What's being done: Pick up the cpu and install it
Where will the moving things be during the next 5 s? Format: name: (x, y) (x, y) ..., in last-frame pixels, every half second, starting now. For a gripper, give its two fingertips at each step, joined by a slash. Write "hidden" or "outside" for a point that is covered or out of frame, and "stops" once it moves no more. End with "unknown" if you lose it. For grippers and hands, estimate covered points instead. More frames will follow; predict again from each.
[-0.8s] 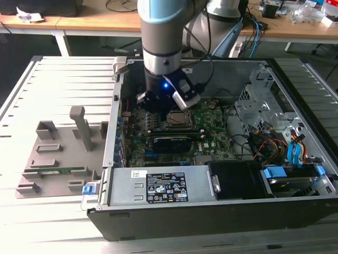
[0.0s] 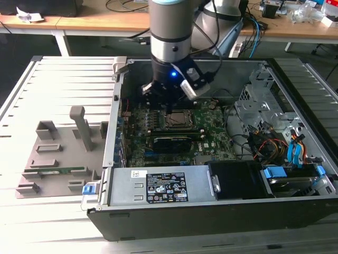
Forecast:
gripper: (170, 116)/(170, 116) (174, 118)/(173, 118) (174, 123)/(174, 123) (173, 124)/(173, 124) (168, 126)/(168, 126) (164, 130)/(164, 130) (162, 131)/(162, 131) (161, 130)/(161, 130) (161, 129)/(161, 129) (161, 129)/(161, 129) (167, 129)/(167, 129)

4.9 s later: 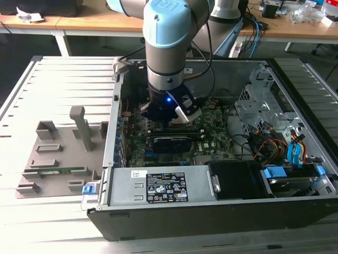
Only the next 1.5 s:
gripper: (165, 129)/(165, 129) (174, 127)/(174, 127) (178, 121)/(178, 121) (179, 115)/(179, 115)

